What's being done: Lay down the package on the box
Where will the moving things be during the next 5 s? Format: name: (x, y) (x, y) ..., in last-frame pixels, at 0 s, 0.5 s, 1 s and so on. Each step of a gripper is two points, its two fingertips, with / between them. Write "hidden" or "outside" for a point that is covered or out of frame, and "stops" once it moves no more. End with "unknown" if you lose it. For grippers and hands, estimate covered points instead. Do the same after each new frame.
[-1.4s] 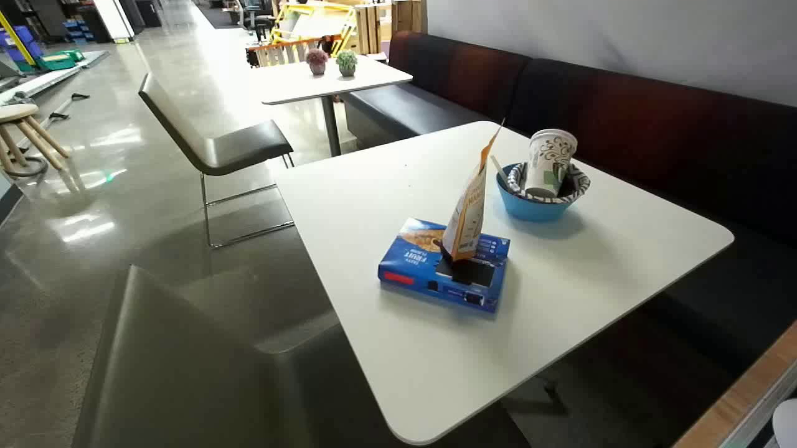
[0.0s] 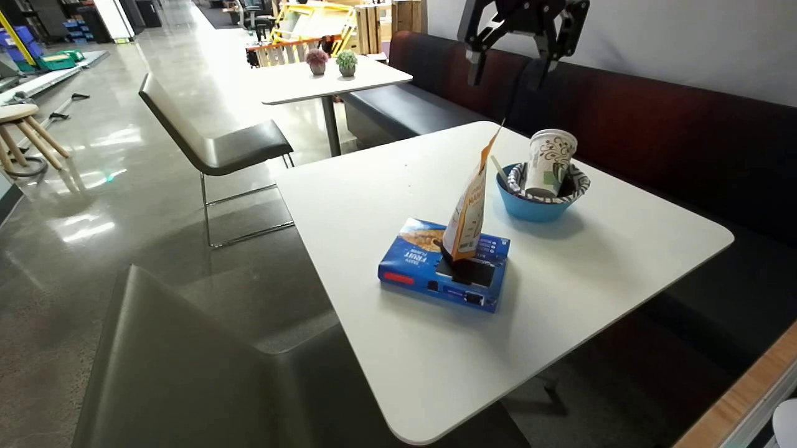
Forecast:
orange and white snack pouch: (468, 208) (468, 208) (486, 186) (506, 163) (568, 155) (599, 191) (590, 239) (553, 251) (534, 248) (520, 242) (504, 244)
gripper: (532, 90)/(477, 87) (515, 138)/(464, 137) (491, 151)/(472, 150) (504, 104)/(503, 104) (590, 59)/(589, 59) (626, 101)/(625, 101) (605, 151)/(605, 152) (583, 170)/(583, 170) (540, 169)/(540, 169) (504, 159)/(504, 160) (456, 172)/(455, 172)

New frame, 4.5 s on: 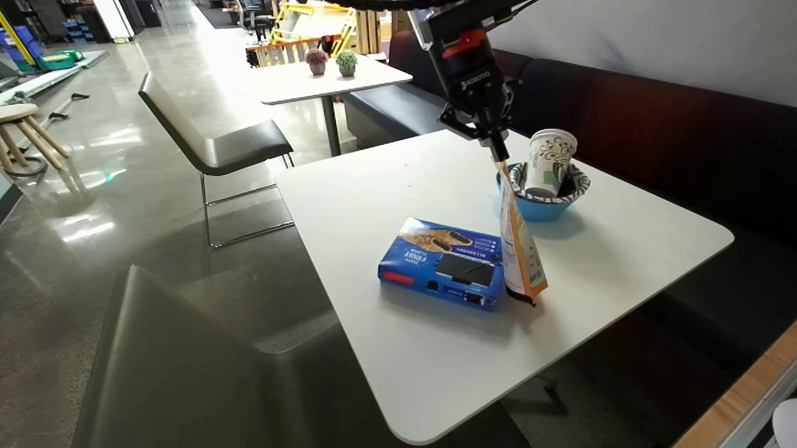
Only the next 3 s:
orange and white snack pouch: (519, 241) (502, 244) (480, 244) (461, 245) (452, 247) stops
gripper: (501, 159)/(501, 159) (453, 174)/(453, 174) (427, 192)/(427, 192) (412, 212)/(411, 212) (406, 193)/(386, 203) (445, 86)/(404, 109) outside/(458, 4)

